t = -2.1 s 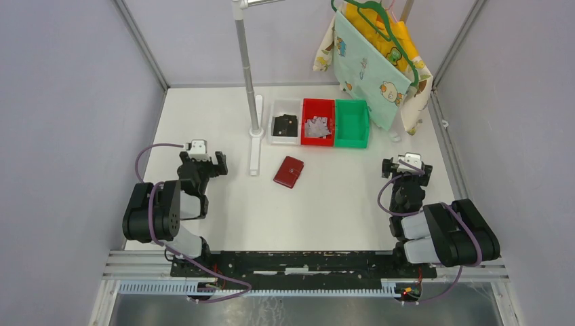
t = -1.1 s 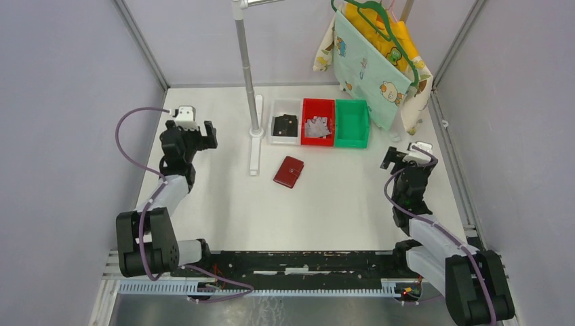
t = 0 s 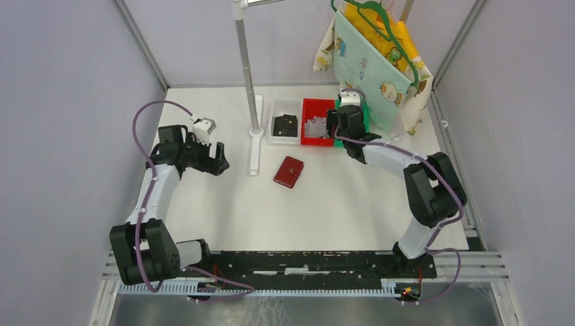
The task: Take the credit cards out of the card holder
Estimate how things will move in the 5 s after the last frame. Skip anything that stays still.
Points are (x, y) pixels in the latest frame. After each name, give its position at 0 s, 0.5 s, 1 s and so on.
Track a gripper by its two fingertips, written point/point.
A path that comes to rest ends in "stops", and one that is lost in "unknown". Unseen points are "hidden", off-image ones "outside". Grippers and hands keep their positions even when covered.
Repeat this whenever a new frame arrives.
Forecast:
red card holder: (288, 172) (288, 172) (288, 176) (288, 181) (288, 185) (288, 186) (288, 186) hidden hidden (259, 184) (251, 192)
white bin with black items: (285, 122) (285, 122) (285, 132) (285, 141) (283, 145) stops
red bin with grey items: (318, 122) (318, 122) (319, 133) (319, 141) (317, 145) stops
green bin: (352, 124) (352, 124) (354, 134) (354, 142) (353, 147) stops
robot's left gripper: (209, 157)/(228, 165) (212, 158)/(231, 166) (214, 160)/(232, 168) (214, 159)/(232, 168) (215, 163)/(233, 172) (215, 163)/(233, 171) (214, 162)/(232, 171) (215, 162)/(233, 171) (216, 156)/(234, 161) (226, 150)/(241, 152) (223, 153)/(239, 154)
robot's right gripper: (331, 126)/(350, 125) (332, 129)/(341, 128) (336, 140)/(342, 140) (333, 152)/(339, 152) (324, 151)/(346, 151) (286, 182)/(310, 176) (277, 186)/(300, 179) (277, 201)/(298, 192) (271, 196)/(291, 186) (244, 164)/(266, 154) (243, 165)/(268, 153)

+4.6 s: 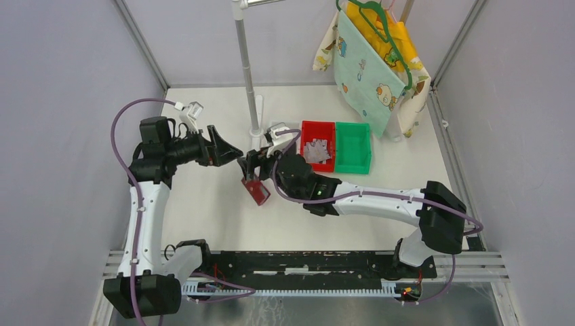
red card holder: (256, 190) (250, 192) (245, 194) (245, 196) (251, 196) (247, 182) (239, 165) (245, 168) (250, 170) stops
robot's left gripper: (228, 151)/(242, 152) (218, 153)/(235, 153) (193, 154)/(210, 150) (197, 156)/(212, 152) (199, 158)/(214, 155) (211, 167)/(223, 163) (225, 163)/(235, 162) (231, 160)/(232, 160) (239, 162)/(240, 162) (245, 157)/(245, 158) (246, 160)/(246, 162)
robot's right gripper: (239, 158)/(261, 148) (246, 170)/(271, 158) (243, 197)/(263, 182) (240, 201)/(258, 185) (245, 201)/(259, 188) (245, 192)/(259, 181) (230, 175)/(247, 163) (227, 174)/(248, 160) (250, 168)/(263, 152) (257, 188)/(264, 173) (258, 184)/(259, 179)

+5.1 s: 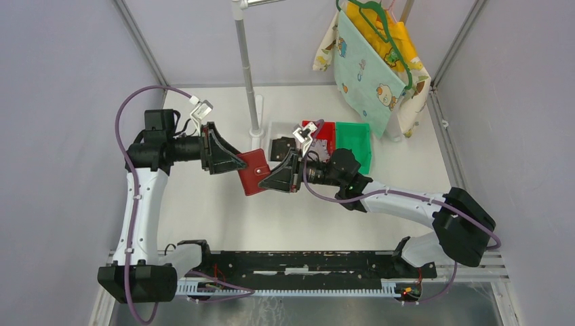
red card holder: (254, 172) (255, 168) (255, 163) (256, 163) (257, 164) (257, 166) (257, 169) (255, 165) (251, 161) stops
robot's left gripper: (245, 157)/(247, 165) (241, 153)/(249, 159) (251, 155)/(257, 157) (252, 154)/(256, 157) (254, 154)/(255, 155) (253, 156)/(254, 157) (252, 155)/(254, 158) (251, 155)/(253, 157) (243, 148)/(246, 148) stops
robot's right gripper: (258, 183)/(259, 181) (256, 175)/(257, 173) (257, 173)/(258, 170) (259, 173)/(260, 170) (261, 175)/(263, 170) (260, 172)/(260, 169) (261, 174)/(261, 171) (263, 171)/(269, 159) (264, 164)/(276, 150) (245, 165)/(256, 152) (252, 156)/(257, 151)

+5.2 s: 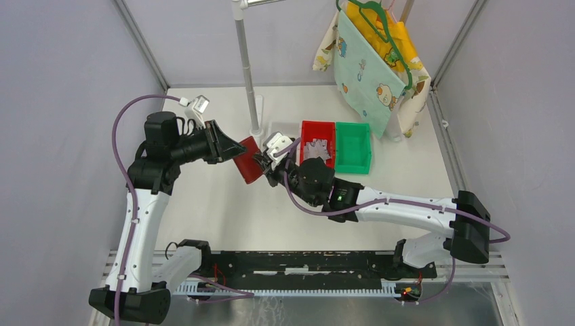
robot's right gripper: (254, 154)/(255, 153) (263, 148)/(264, 148) (251, 169)/(269, 151) (250, 160)/(258, 154) (256, 154)/(256, 154) (259, 153)/(259, 153) (268, 149)/(275, 144) (247, 166)/(264, 151) (250, 156)/(254, 154) (251, 151)/(251, 151) (256, 149)/(256, 149)

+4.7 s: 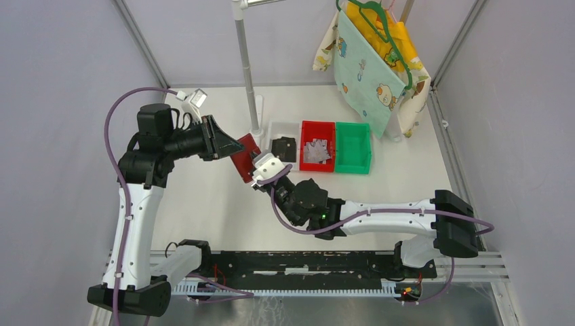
red card holder: (247, 159) (250, 162) (250, 162) (252, 158) (253, 161) (254, 165) (262, 171) (262, 178) (257, 179) (251, 185) (250, 179)
robot's left gripper: (241, 147)/(245, 147) (242, 150)/(246, 150) (242, 150)/(245, 150) (244, 146)/(247, 147) (247, 147)/(249, 149) (247, 151)/(248, 154) (246, 151)/(249, 159) (243, 159)/(250, 170) (235, 163)/(247, 184) (241, 163)/(250, 183) (249, 175)/(249, 175)
robot's right gripper: (252, 149)/(252, 149) (269, 143)/(269, 143) (268, 145)/(293, 131) (276, 177)/(294, 157) (268, 172)/(277, 152) (269, 156)/(271, 145) (269, 144)/(269, 144) (260, 139)/(260, 139) (252, 152)/(252, 152) (243, 155)/(243, 155) (238, 164)/(239, 144)

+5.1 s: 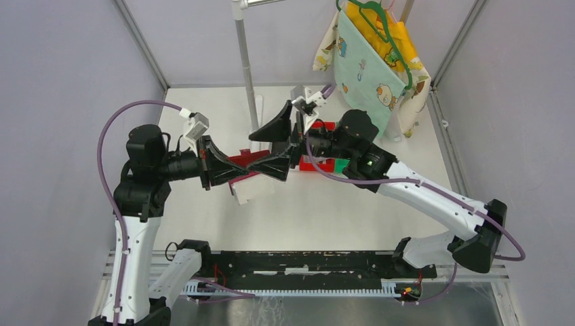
robot's left gripper: (248, 170)/(248, 170) (247, 164)/(247, 164) (246, 163)/(246, 163) (246, 163)/(246, 163) (245, 165)/(245, 165) (245, 157)/(245, 172) (243, 159)/(244, 184) (242, 172)/(243, 181) (243, 167)/(243, 169) (245, 161)/(245, 161) (245, 164)/(245, 164)
robot's right gripper: (248, 163)/(250, 136) (283, 187)/(285, 157) (276, 194)/(274, 165) (267, 188)/(266, 164) (259, 178)/(257, 164) (255, 172)/(255, 172) (262, 161)/(262, 161) (263, 164)/(263, 164) (259, 169)/(257, 165) (270, 191)/(262, 166) (257, 166)/(256, 158)

